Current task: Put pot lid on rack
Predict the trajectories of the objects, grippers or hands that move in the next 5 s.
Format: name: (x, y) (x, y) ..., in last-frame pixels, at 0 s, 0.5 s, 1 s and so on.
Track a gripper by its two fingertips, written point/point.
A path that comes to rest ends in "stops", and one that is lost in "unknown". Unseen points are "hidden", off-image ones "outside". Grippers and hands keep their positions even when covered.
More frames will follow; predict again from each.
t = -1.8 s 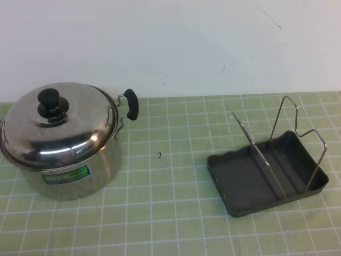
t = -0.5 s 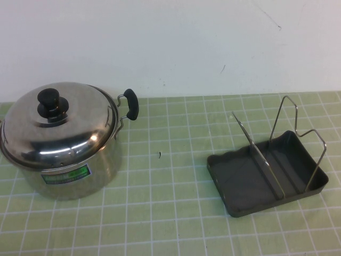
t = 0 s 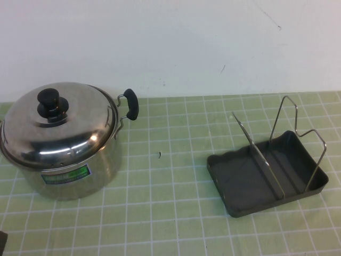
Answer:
steel pot lid with black knob: (59, 125) (59, 125) (59, 125) (59, 125) (59, 125) (57, 114) (80, 113) (118, 119) (157, 125) (217, 116) (215, 115)
left gripper: outside outside (29, 96)/(35, 99) (37, 96)/(57, 96) (45, 96)/(79, 94) (40, 82)/(60, 81) (60, 77)/(75, 79) (97, 78)/(111, 84) (135, 79)/(148, 90) (197, 66)/(212, 78) (196, 64)/(211, 77)
right gripper: outside outside outside outside outside outside outside outside outside (326, 161)/(334, 145) (263, 130)/(274, 117)

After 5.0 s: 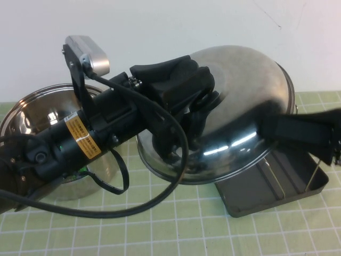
steel pot lid with black knob: (215, 115) (236, 97) (253, 82) (266, 73) (273, 81) (274, 115) (279, 132) (285, 133) stops
left gripper: (196, 64)/(211, 77) (199, 68)/(215, 79) (179, 72)/(193, 82) (124, 74)/(132, 83) (88, 81)/(92, 91) (80, 98)/(83, 108) (82, 104)/(84, 113) (18, 124)/(22, 131) outside outside outside
right gripper: (263, 130)/(274, 117) (255, 105)/(266, 96) (252, 91)/(264, 84) (259, 93)/(272, 85) (263, 106)/(274, 97) (260, 134)/(271, 126) (282, 130)/(289, 116) outside outside outside outside

